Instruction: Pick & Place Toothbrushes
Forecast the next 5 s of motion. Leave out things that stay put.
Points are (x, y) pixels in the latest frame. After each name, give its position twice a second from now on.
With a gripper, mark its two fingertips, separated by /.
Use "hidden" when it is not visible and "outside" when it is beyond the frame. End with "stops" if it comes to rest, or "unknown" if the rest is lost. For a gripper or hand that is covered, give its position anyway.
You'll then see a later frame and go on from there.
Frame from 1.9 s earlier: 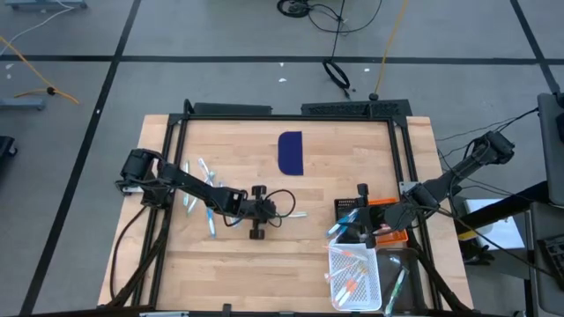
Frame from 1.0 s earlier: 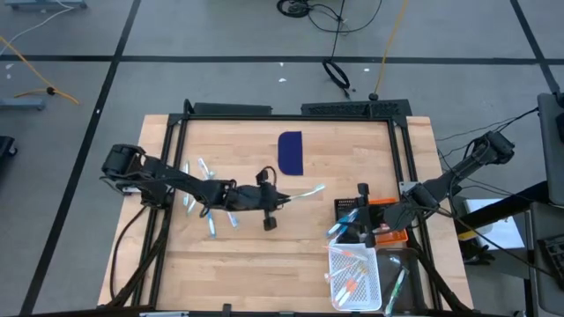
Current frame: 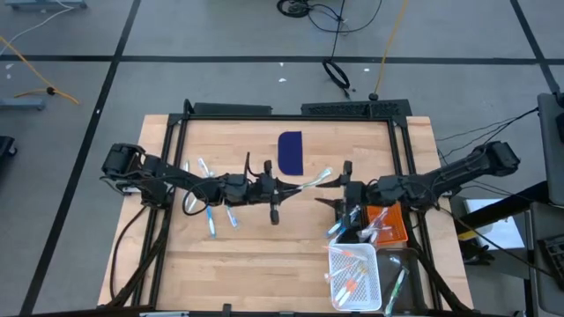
green wrapped toothbrush: (310, 183) (323, 189) (336, 195) (349, 202) (390, 247) (393, 254) (400, 256) (397, 258) (393, 262) (391, 284) (391, 286)
robot's left gripper: (301, 189)/(301, 190) (305, 191)/(305, 192) (304, 185)/(305, 189) (303, 180)/(305, 189) (302, 179)/(305, 188) (302, 179)/(305, 188) (301, 177)/(304, 186) (301, 173)/(304, 182) (301, 173)/(304, 181) (301, 173)/(304, 181) (293, 165)/(298, 173)
robot's right gripper: (315, 197)/(316, 186) (308, 189)/(309, 180) (309, 187)/(310, 186) (340, 204)/(340, 203) (387, 255)/(386, 254) (391, 258)/(390, 257) (399, 258)/(399, 257) (399, 258)/(397, 255) (400, 264)/(393, 254) (410, 276)/(403, 269) (388, 257)/(385, 251)

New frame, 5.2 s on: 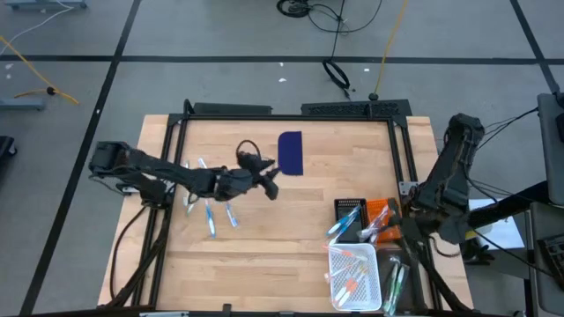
purple wrapped toothbrush: (209, 180) (209, 180) (209, 180) (209, 180) (209, 180) (210, 178) (217, 175) (244, 167) (276, 164) (305, 171) (316, 171)
robot's left gripper: (277, 161)/(283, 167) (229, 164)/(236, 166) (209, 173)/(217, 173) (199, 178)/(207, 177) (201, 176)/(208, 175) (206, 174)/(207, 174) (214, 170)/(214, 170) (251, 161)/(251, 161) (278, 163)/(278, 163) (307, 172)/(307, 172) (318, 171)/(318, 171)
robot's right gripper: (375, 243)/(373, 237) (351, 202)/(351, 196) (342, 180)/(343, 175) (340, 182)/(340, 177) (337, 184)/(338, 179) (336, 184)/(337, 179) (337, 185)/(338, 180) (337, 185)/(338, 180) (328, 184)/(329, 179) (319, 177)/(320, 172) (318, 178)/(320, 168)

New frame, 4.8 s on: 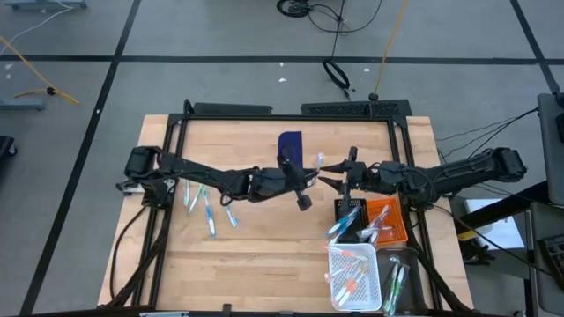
purple wrapped toothbrush: (316, 171) (316, 172) (318, 173) (333, 187) (347, 200) (361, 211) (372, 218) (376, 222) (374, 224) stops
robot's left gripper: (319, 172)/(319, 173) (318, 173)/(318, 173) (321, 174)/(321, 175) (318, 173)/(320, 177) (309, 174)/(312, 181) (308, 174)/(311, 181) (308, 174)/(311, 181) (308, 173)/(311, 181) (308, 173)/(311, 181) (308, 173)/(311, 181) (281, 169)/(285, 175)
robot's right gripper: (318, 176)/(320, 169) (320, 173)/(323, 164) (318, 172)/(319, 167) (319, 170)/(319, 170) (340, 184)/(340, 184) (363, 203)/(363, 203) (384, 212)/(384, 212) (386, 212)/(386, 212) (387, 215)/(384, 210) (386, 217)/(384, 212) (355, 222)/(354, 217)

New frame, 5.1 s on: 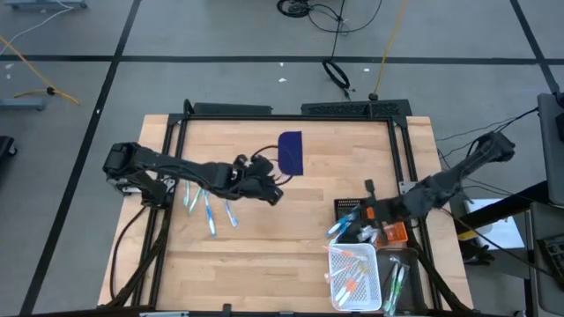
blue wrapped toothbrush: (227, 204) (227, 204) (227, 204) (227, 204) (227, 204) (226, 204) (228, 204) (230, 203) (278, 181) (301, 179) (311, 180)
robot's left gripper: (271, 170)/(276, 175) (240, 177)/(246, 179) (223, 191)/(230, 192) (225, 198)/(231, 199) (222, 200)/(228, 201) (217, 200)/(223, 201) (217, 204)/(223, 204) (229, 199)/(229, 199) (275, 182)/(275, 182) (304, 178)/(304, 178) (313, 180)/(313, 181)
robot's right gripper: (347, 220)/(346, 215) (328, 208)/(328, 204) (328, 207)/(327, 202) (328, 208)/(328, 203) (328, 208)/(328, 203) (328, 208)/(328, 203) (328, 208)/(328, 203) (328, 208)/(328, 203) (327, 205)/(327, 201) (324, 186)/(324, 181) (322, 184)/(323, 175)

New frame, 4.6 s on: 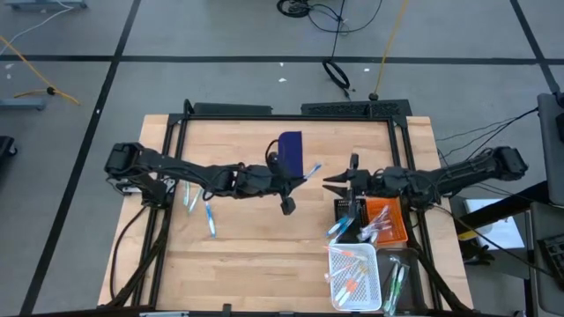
blue wrapped toothbrush: (304, 180) (313, 181) (322, 182) (331, 184) (339, 185) (345, 189) (345, 201) (345, 214) (345, 222) (345, 225) (345, 228)
robot's left gripper: (307, 179)/(307, 179) (315, 181)/(315, 181) (321, 186)/(321, 186) (321, 181)/(321, 183) (315, 175)/(316, 178) (313, 176)/(313, 179) (313, 175)/(313, 178) (312, 176)/(313, 178) (312, 176)/(313, 178) (312, 176)/(313, 179) (291, 172)/(292, 174)
robot's right gripper: (323, 185)/(323, 180) (322, 184)/(323, 174) (320, 180)/(321, 172) (319, 178)/(319, 177) (329, 178)/(329, 177) (345, 186)/(345, 185) (353, 210)/(352, 209) (352, 215)/(351, 210) (354, 222)/(351, 213) (354, 224)/(350, 212) (348, 224)/(345, 211)

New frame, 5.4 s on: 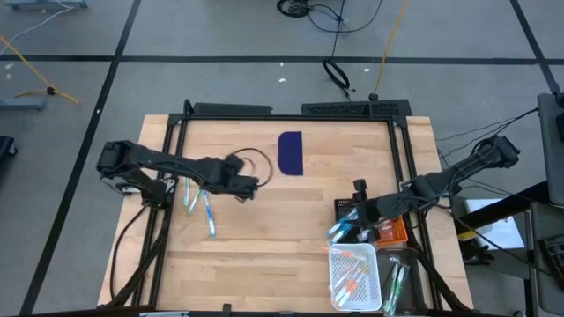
green wrapped toothbrush: (200, 192) (200, 192) (200, 192) (200, 192) (200, 192) (200, 192) (202, 191) (213, 186) (234, 172) (250, 178) (262, 186)
blue wrapped toothbrush: (209, 212) (209, 212) (209, 212) (209, 212) (209, 212) (209, 212) (211, 212) (219, 206) (240, 190) (256, 190) (270, 195)
robot's left gripper: (231, 176)/(233, 177) (204, 182)/(207, 183) (201, 182)/(204, 183) (198, 178)/(206, 181) (200, 178)/(207, 181) (201, 181)/(208, 183) (204, 187)/(206, 188) (215, 177)/(215, 177) (243, 161)/(243, 161) (264, 165)/(265, 165) (275, 181)/(275, 181)
robot's right gripper: (342, 221)/(340, 209) (339, 223)/(336, 211) (339, 223)/(336, 211) (340, 223)/(337, 212) (339, 223)/(336, 212) (339, 223)/(336, 212) (338, 223)/(335, 212) (338, 223)/(335, 212) (336, 224)/(334, 212) (335, 223)/(333, 212) (323, 202)/(323, 190)

